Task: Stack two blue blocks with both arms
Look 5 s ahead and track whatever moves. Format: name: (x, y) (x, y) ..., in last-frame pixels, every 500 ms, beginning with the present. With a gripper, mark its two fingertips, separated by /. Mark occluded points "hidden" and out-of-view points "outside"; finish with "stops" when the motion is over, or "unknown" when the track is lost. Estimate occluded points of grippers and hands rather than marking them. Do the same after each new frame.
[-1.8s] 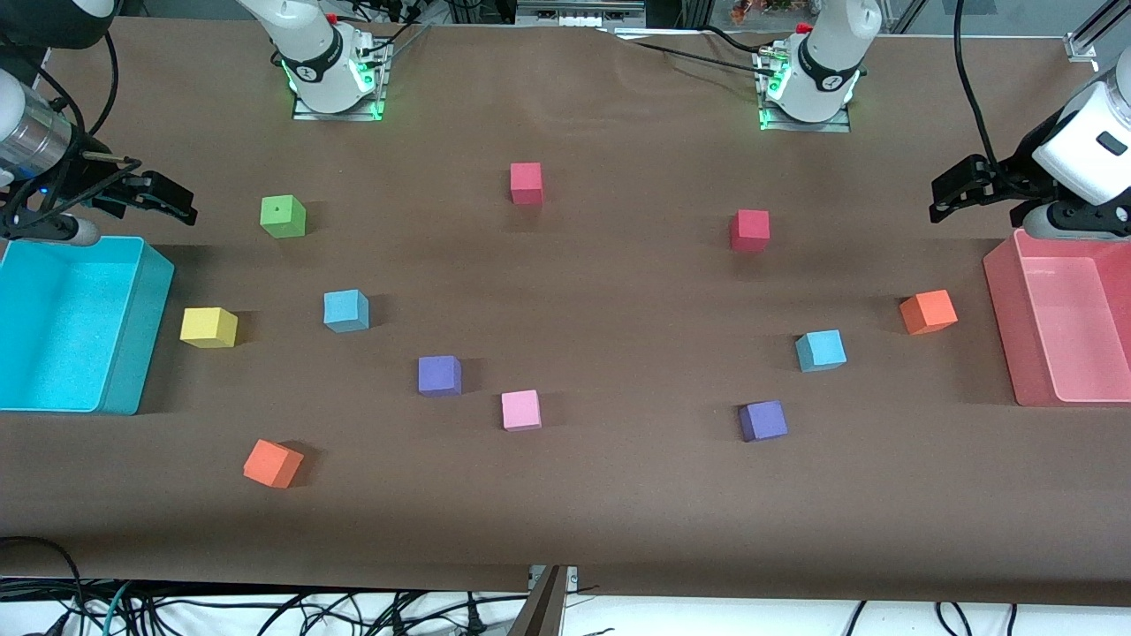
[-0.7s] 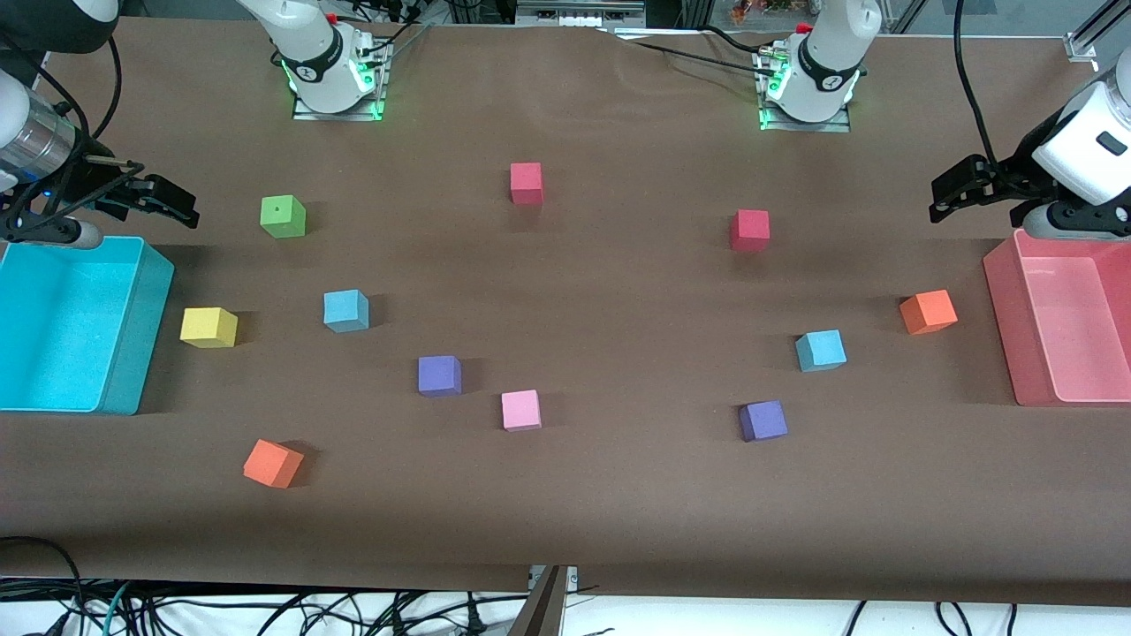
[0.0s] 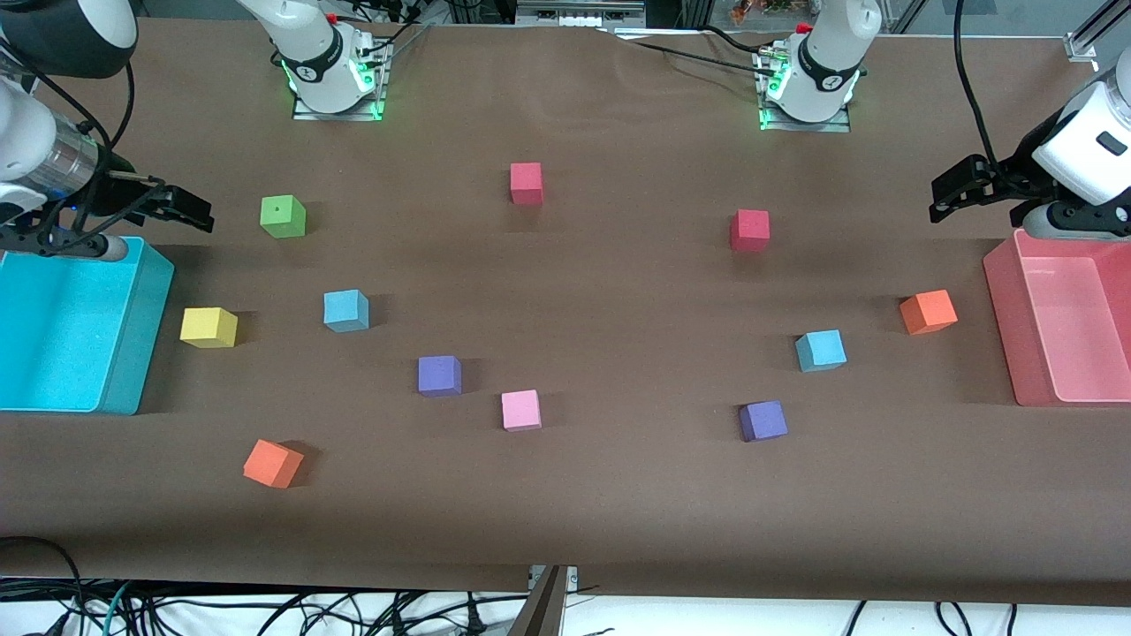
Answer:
light blue block: (346, 311) (346, 311) (346, 311) (346, 311) (342, 311) (338, 311) (415, 321) (497, 331) (535, 333) stops
robot's left gripper: (934, 215)/(1009, 218) (935, 215)/(1009, 218) (933, 215)/(1008, 218) (944, 217)/(1021, 218) (925, 213)/(1003, 217) (927, 213)/(1005, 217) (922, 226)/(998, 230) (892, 269)/(959, 272) (857, 294)/(916, 298) (827, 309)/(880, 313) (803, 324)/(851, 327)
robot's right gripper: (148, 221)/(210, 227) (242, 258)/(297, 257) (301, 296)/(348, 294) (325, 310)/(369, 307) (336, 312)/(364, 309) (320, 311)/(351, 307) (398, 298)/(430, 299) (515, 317)/(545, 320) (525, 326)/(555, 329) (516, 327)/(563, 329) (473, 301)/(526, 294)

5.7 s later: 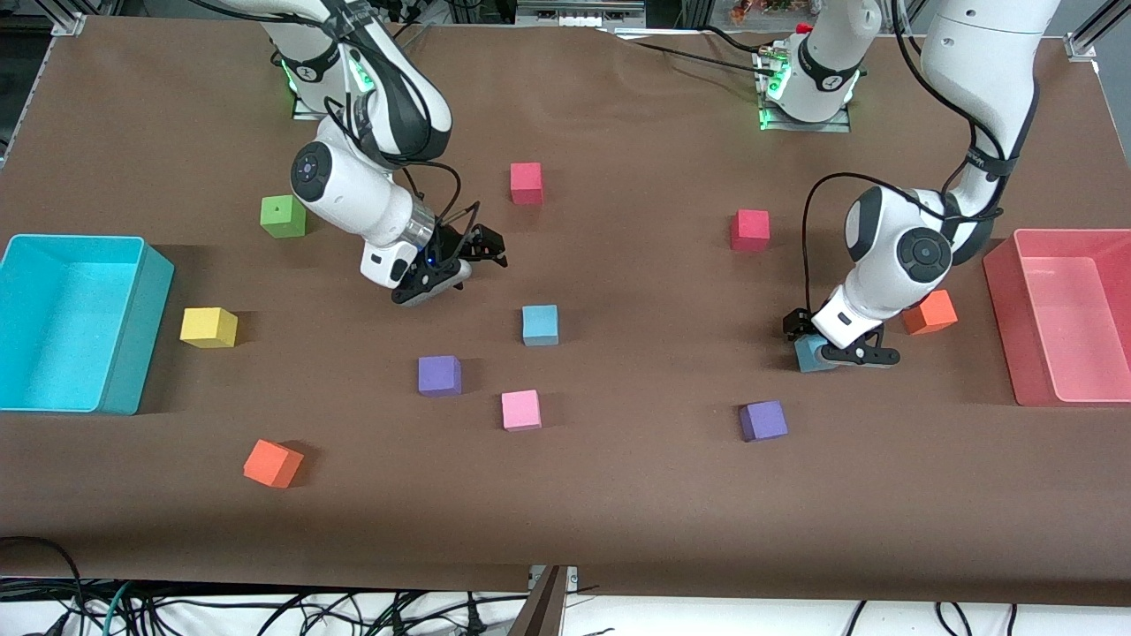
light blue block: (818, 352) (811, 349) (805, 347) (727, 325) (612, 294) (559, 312) (548, 318) stops
robot's left gripper: (791, 337)/(836, 340) (798, 341)/(826, 343) (802, 339)/(829, 342) (725, 308)/(754, 311) (595, 272)/(624, 275) (546, 294)/(574, 296) (534, 303)/(561, 305) (525, 299)/(551, 300) (518, 298)/(554, 300) (508, 299)/(558, 301) (554, 298)/(611, 294)
robot's right gripper: (461, 286)/(502, 265) (482, 299)/(517, 271) (488, 308)/(519, 276) (501, 314)/(527, 278) (504, 318)/(528, 281) (509, 317)/(532, 279) (510, 317)/(533, 279) (510, 317)/(532, 279) (510, 317)/(532, 279) (505, 320)/(528, 282) (473, 308)/(499, 271)

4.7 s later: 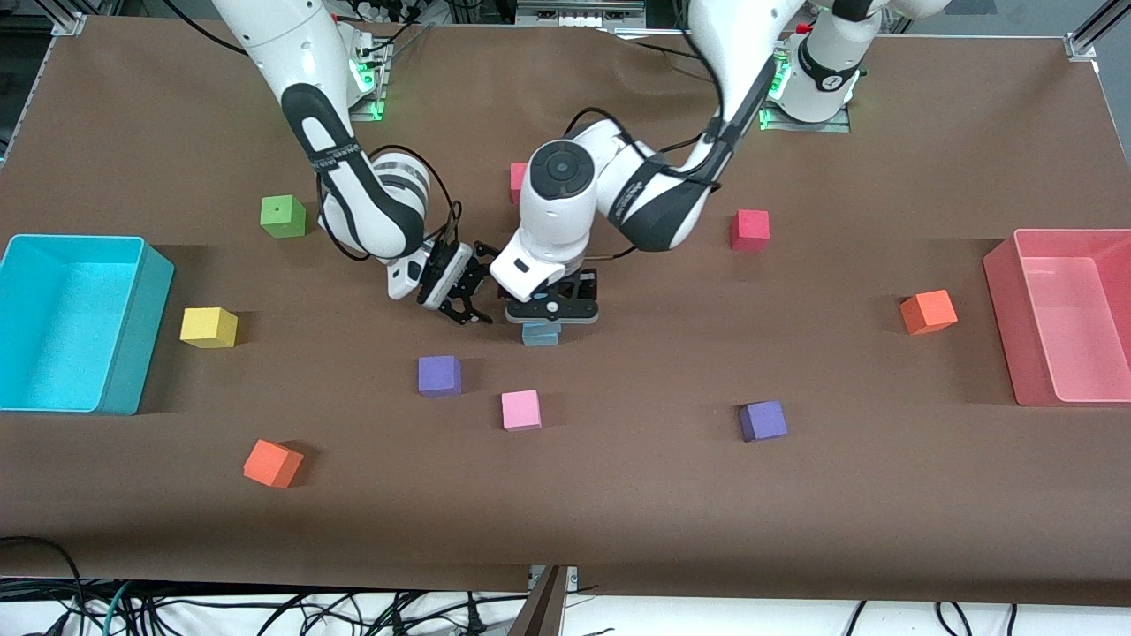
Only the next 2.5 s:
robot's left gripper: (519, 303)/(572, 303) (618, 285)/(678, 277) (803, 226)/(873, 222) (933, 220)/(1003, 215) (937, 217)/(1007, 213) (948, 210)/(1017, 205)
robot's right gripper: (491, 318)/(515, 281) (463, 295)/(488, 257) (410, 266)/(432, 230) (314, 248)/(342, 215) (189, 234)/(248, 221) (119, 236)/(185, 236)

